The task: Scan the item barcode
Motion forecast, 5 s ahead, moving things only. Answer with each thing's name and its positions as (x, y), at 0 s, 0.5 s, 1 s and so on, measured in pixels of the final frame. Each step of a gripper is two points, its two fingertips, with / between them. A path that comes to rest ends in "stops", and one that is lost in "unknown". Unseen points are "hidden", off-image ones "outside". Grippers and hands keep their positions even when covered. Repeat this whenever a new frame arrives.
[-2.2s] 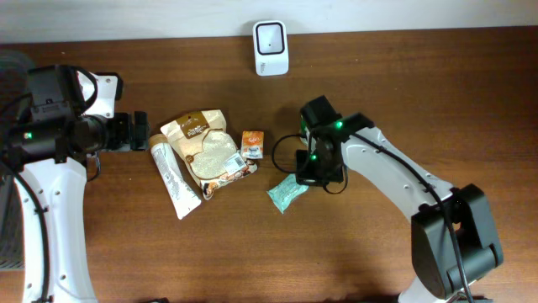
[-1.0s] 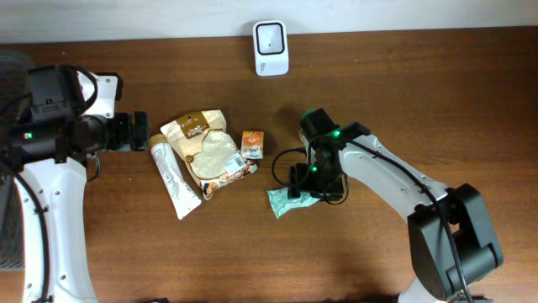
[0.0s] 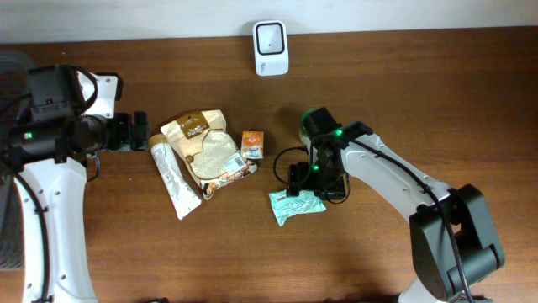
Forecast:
teal wipes packet: (297, 203) (297, 203) (297, 203) (297, 203) (297, 203) (293, 204) (288, 207) (285, 208) (286, 208) (286, 208) (283, 213)
robot's left gripper: (101, 126)/(148, 127) (101, 126)/(148, 127) (101, 126)/(148, 127) (101, 126)/(148, 127) (101, 126)/(148, 127) (122, 115)/(165, 118) (215, 164)/(215, 164) (261, 206)/(261, 206) (262, 214)/(262, 214) (278, 198)/(278, 198) (269, 206)/(269, 206)
robot's right gripper: (289, 195)/(319, 198) (289, 195)/(319, 197) (287, 194)/(319, 195) (310, 177)/(336, 180) (306, 190)/(325, 194) (292, 196)/(309, 198) (288, 196)/(300, 201) (293, 197)/(300, 200) (294, 197)/(300, 200) (294, 197)/(300, 200) (301, 204)/(308, 208)

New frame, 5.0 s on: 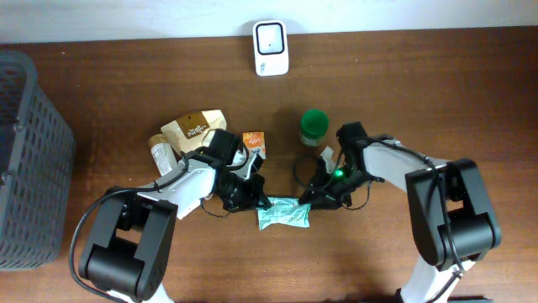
teal wipes packet: (283, 213) (283, 212) (281, 212) (281, 212) (280, 211) (278, 209) (296, 124) (321, 63) hidden hidden hidden
robot's left gripper: (269, 206)/(269, 206) (268, 205)/(268, 205) (267, 205)/(267, 205) (267, 205)/(267, 205) (267, 205)/(267, 205) (254, 204)/(272, 200) (146, 138)/(181, 123) (132, 141)/(169, 125) stops
robot's right gripper: (301, 204)/(308, 208) (317, 197)/(334, 204) (297, 200)/(315, 212) (279, 214)/(290, 222) (284, 208)/(295, 215) (285, 212)/(287, 212) (304, 123)/(304, 123) (315, 63)/(316, 63) (336, 63)/(336, 63) (284, 15)/(285, 14) (277, 10)/(278, 9)

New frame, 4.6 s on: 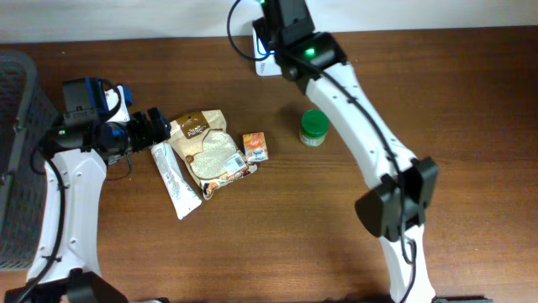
teal wipes packet: hidden hidden hidden hidden (439, 81) (461, 153) (452, 169) stops
robot's right gripper: (280, 9)/(280, 8) (280, 12)/(281, 11) (281, 16)/(281, 16) (290, 7)/(290, 7) (482, 94)/(483, 94) (470, 155)/(473, 159) (486, 105)/(507, 123) (278, 109)/(307, 101) (255, 136)/(277, 135) (253, 154)/(269, 155) (264, 145)/(264, 145)

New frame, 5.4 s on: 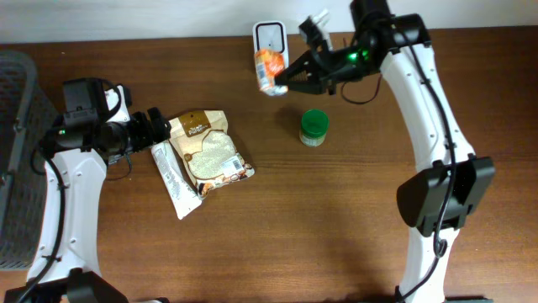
small orange pack: (271, 72) hidden hidden hidden hidden hidden (376, 44) (407, 108) (420, 138) stops
robot's right gripper: (279, 81)/(279, 81) (312, 70)/(312, 70) (307, 40)/(307, 40) (287, 9)/(288, 9) (284, 28)/(284, 28) (278, 22)/(279, 22) (426, 72)/(427, 72) (414, 118)/(414, 118) (415, 136)/(431, 144) (349, 101)/(383, 105) (296, 115)/(329, 106)

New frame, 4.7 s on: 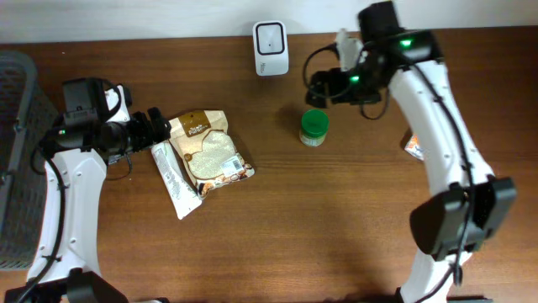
robot's right gripper: (306, 100)/(343, 96) (301, 121)/(333, 109) (303, 130)/(329, 121) (305, 132)/(327, 124) (308, 138)/(325, 122) (314, 140)/(320, 110) (301, 118)/(335, 99) (312, 102)/(350, 107) (302, 118)/(335, 127) (305, 130)/(327, 133) (311, 137)/(320, 119)

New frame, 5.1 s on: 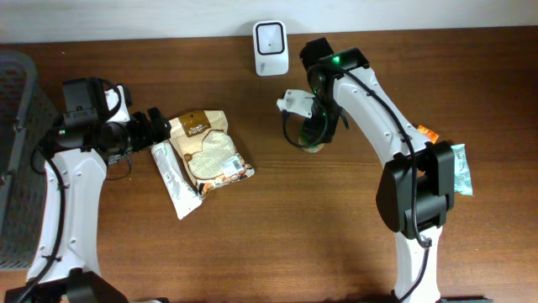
green-lidded jar: (314, 136) (312, 141) (311, 144) (311, 144) (310, 145) (282, 129) (269, 94) (274, 77) hidden hidden hidden
robot's right gripper: (313, 141)/(318, 122) (298, 153)/(315, 126) (293, 130)/(327, 124) (291, 140)/(323, 135) (296, 141)/(323, 138) (295, 130)/(317, 127) (271, 71)/(277, 81) (271, 68)/(288, 66) (263, 26)/(276, 10) (266, 20)/(276, 3) (272, 15)/outside

